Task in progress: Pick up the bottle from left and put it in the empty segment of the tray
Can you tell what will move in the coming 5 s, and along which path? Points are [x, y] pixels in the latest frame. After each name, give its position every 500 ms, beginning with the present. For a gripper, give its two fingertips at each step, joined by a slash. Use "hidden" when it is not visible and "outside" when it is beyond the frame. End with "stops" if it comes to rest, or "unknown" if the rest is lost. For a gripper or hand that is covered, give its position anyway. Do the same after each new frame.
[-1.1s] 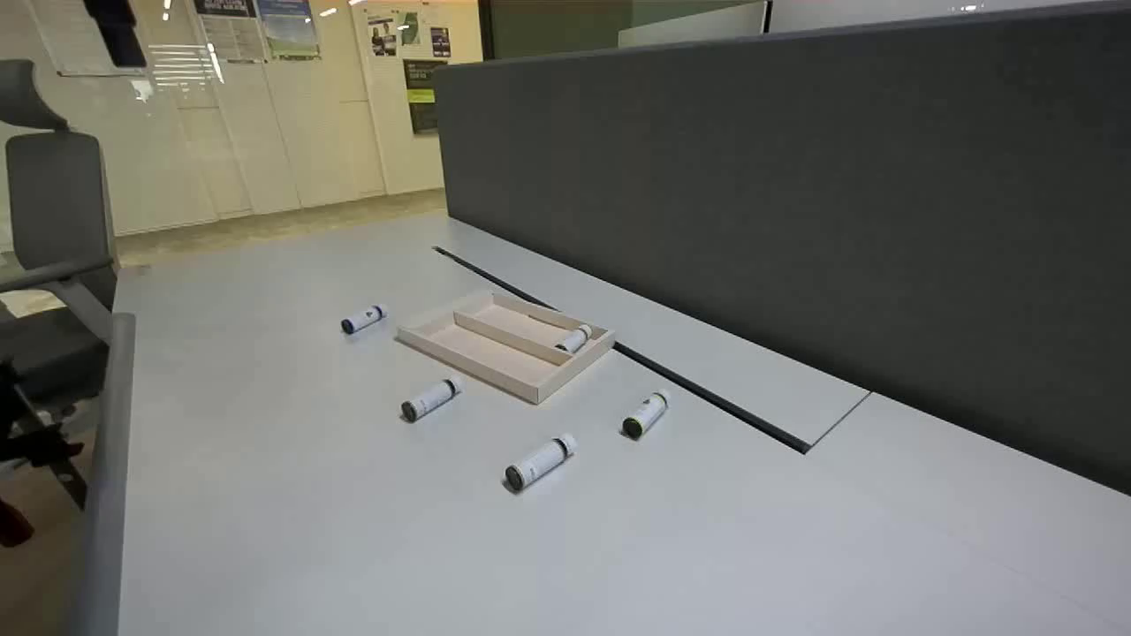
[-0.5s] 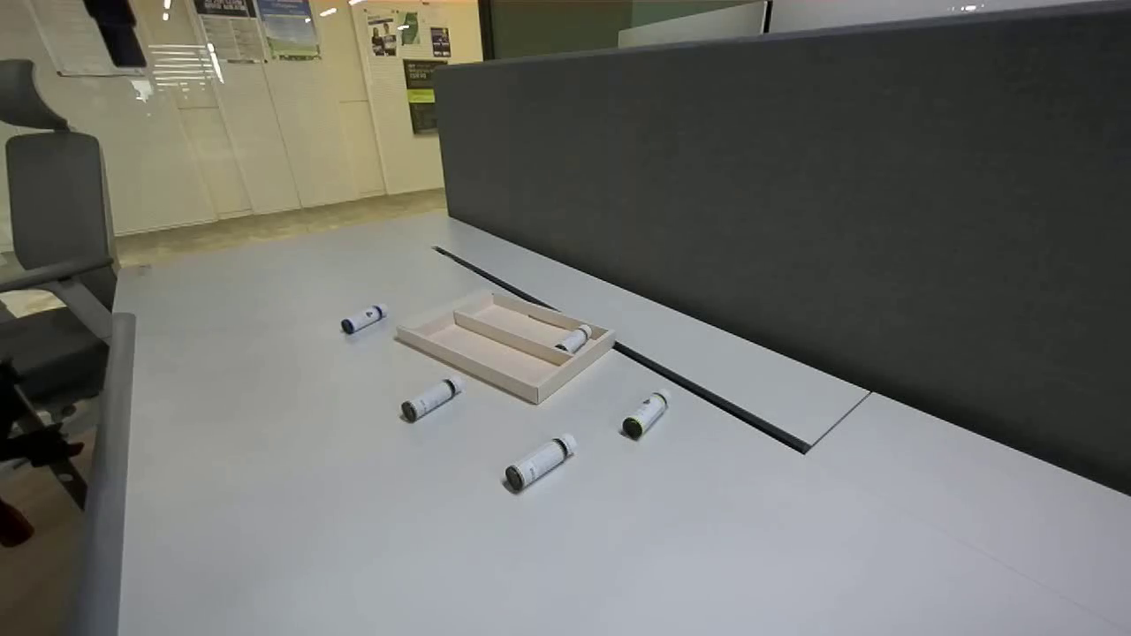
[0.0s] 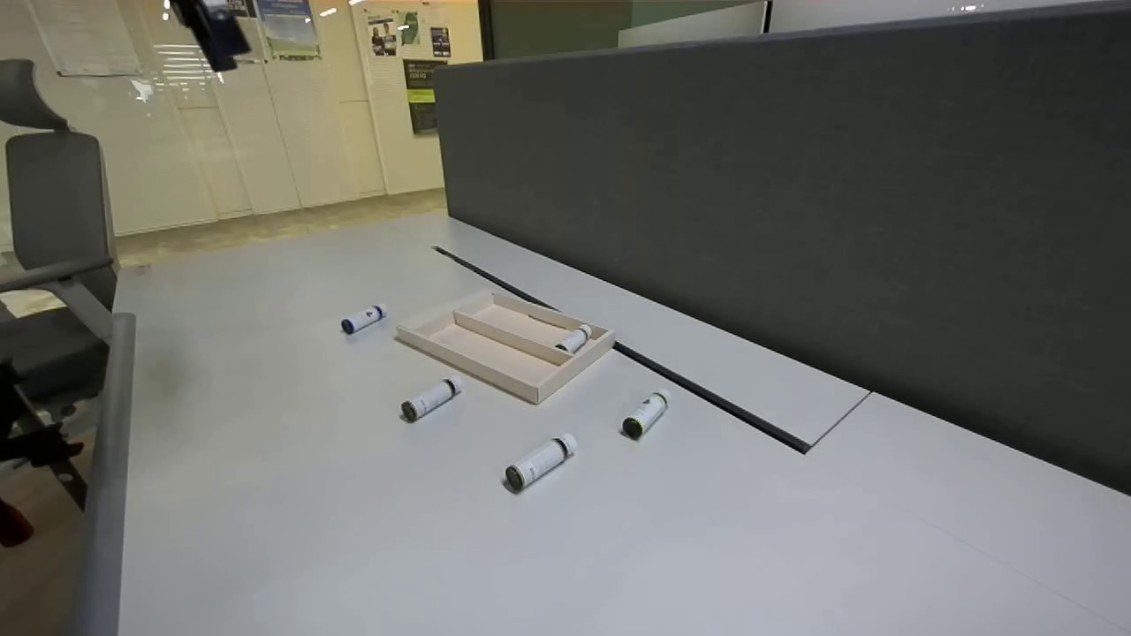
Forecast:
small white bottle with dark blue ends: [364, 320] [364, 320] [364, 320] [364, 320] [364, 320] [364, 320] [363, 319] [361, 317] [364, 300] [382, 298] [400, 308]
gripper: [244, 50]/[231, 65] [374, 105]/[337, 99] [348, 163]/[311, 155] [357, 231]/[325, 219] [360, 236]/[329, 224] [374, 289]/[344, 275] [369, 319]/[343, 305] [361, 325]/[350, 319] [364, 308]/[356, 303] [381, 299]/[372, 294] [405, 322]/[395, 316]

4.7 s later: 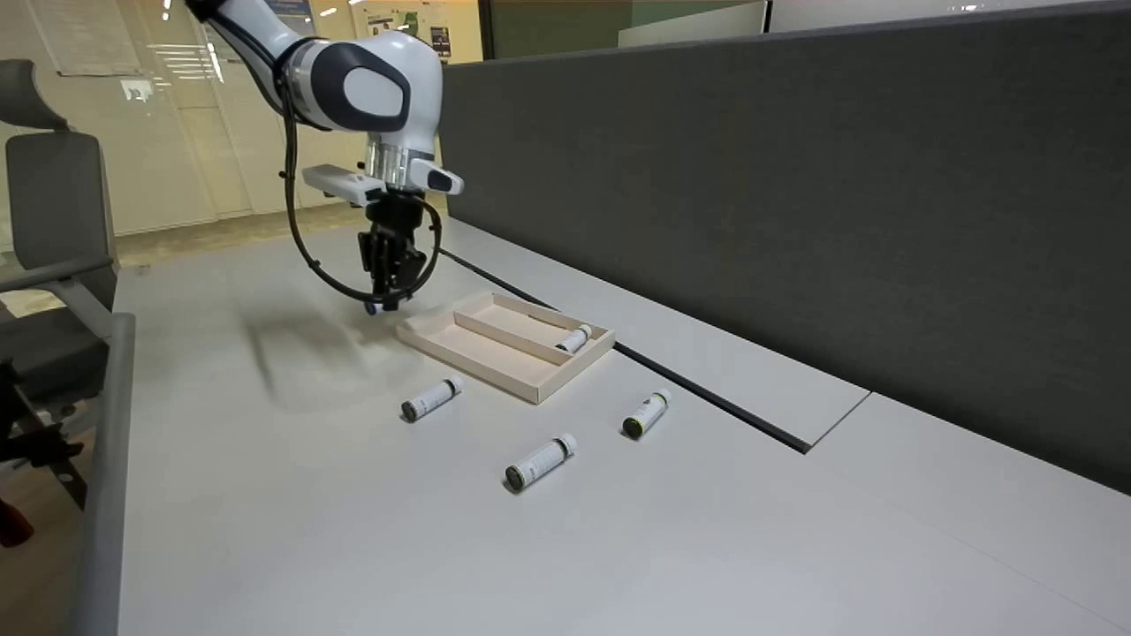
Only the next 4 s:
small white bottle with dark blue ends: [389, 300] [406, 312] [422, 318] [439, 319] [456, 321] [464, 329] [469, 337] stops
gripper: [390, 308]/[381, 303] [409, 325]/[399, 319] [424, 329]/[413, 322] [442, 329]/[431, 323] [459, 331]/[447, 326] [470, 338]/[459, 332] [470, 348]/[459, 342] [478, 345]/[455, 334] [494, 281]/[453, 270]

